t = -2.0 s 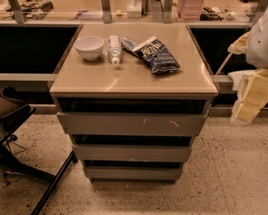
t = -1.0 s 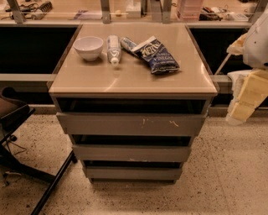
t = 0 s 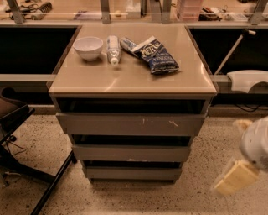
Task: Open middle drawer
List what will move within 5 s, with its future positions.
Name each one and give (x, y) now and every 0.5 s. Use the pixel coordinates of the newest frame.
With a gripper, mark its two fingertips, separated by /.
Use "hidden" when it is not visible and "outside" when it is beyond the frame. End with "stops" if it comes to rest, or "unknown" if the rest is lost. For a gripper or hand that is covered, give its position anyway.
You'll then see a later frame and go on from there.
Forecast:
robot gripper: (214, 193)/(234, 123) (206, 209)/(224, 155) (187, 213)/(207, 164) (163, 212)/(186, 162) (139, 210)/(165, 160) (137, 202)/(167, 154) (137, 199)/(167, 153) (148, 201)/(178, 156) (150, 201)/(180, 157) (151, 200)/(179, 158) (151, 197)/(174, 158)

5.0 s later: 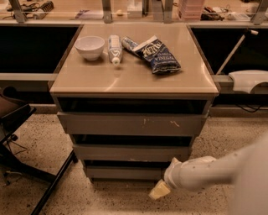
robot gripper: (151, 197)/(174, 158) (146, 188)/(172, 155) (142, 180)/(170, 151) (139, 175)/(167, 146) (137, 167)/(165, 138) (139, 164)/(165, 138) (140, 155)/(162, 138) (141, 158)/(162, 138) (141, 160)/(161, 139) (143, 156)/(157, 143) (144, 156)/(156, 144)

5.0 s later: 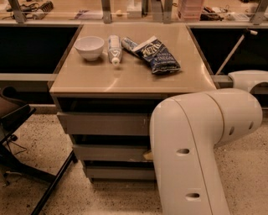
grey drawer: (131, 150) (131, 152) (131, 153) (131, 156) (131, 157) (131, 157) (131, 158) (131, 159) stops
robot gripper: (144, 156)/(156, 144) (144, 158)/(156, 146) (144, 160)/(156, 148) (147, 165)/(158, 153) (149, 167)/(159, 155) (151, 167)/(161, 157) (152, 169)/(161, 158) (152, 170)/(161, 160) (153, 172)/(162, 161) (154, 174)/(162, 163) (154, 174)/(162, 163)

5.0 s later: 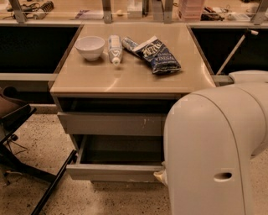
robot gripper: (154, 174)/(162, 163) (153, 176)/(165, 161) (152, 177)/(167, 159) (151, 179)/(170, 157) (149, 181)/(174, 154) (149, 176)/(173, 149) (150, 173)/(172, 147) (152, 167)/(165, 151) (153, 166)/(164, 153) (154, 169)/(163, 156) (154, 172)/(162, 160)

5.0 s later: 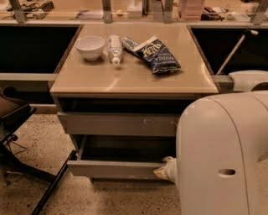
grey drawer: (131, 158) (131, 160) (131, 160) (131, 161) (131, 162) (131, 163) (131, 163) stops
robot gripper: (154, 172)/(162, 160) (155, 174)/(163, 162) (155, 176)/(163, 164) (155, 178)/(163, 166) (155, 180)/(163, 167) (155, 181)/(164, 169) (155, 182)/(164, 170) (155, 184)/(164, 172) stops

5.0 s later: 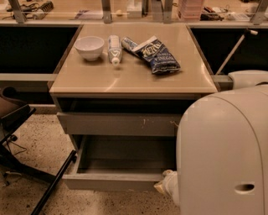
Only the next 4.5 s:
grey drawer: (130, 165) (130, 165) (130, 166) (130, 166) (130, 168) (130, 169) (130, 170) (130, 171) (129, 173) (129, 174)
robot gripper: (154, 186)/(163, 173) (154, 187)/(163, 174) (154, 189)/(164, 176) (154, 189)/(164, 176) (154, 191)/(164, 178) (154, 194)/(165, 181) (154, 197)/(165, 183) (155, 199)/(165, 185) (156, 203)/(166, 190) (156, 205)/(166, 192)

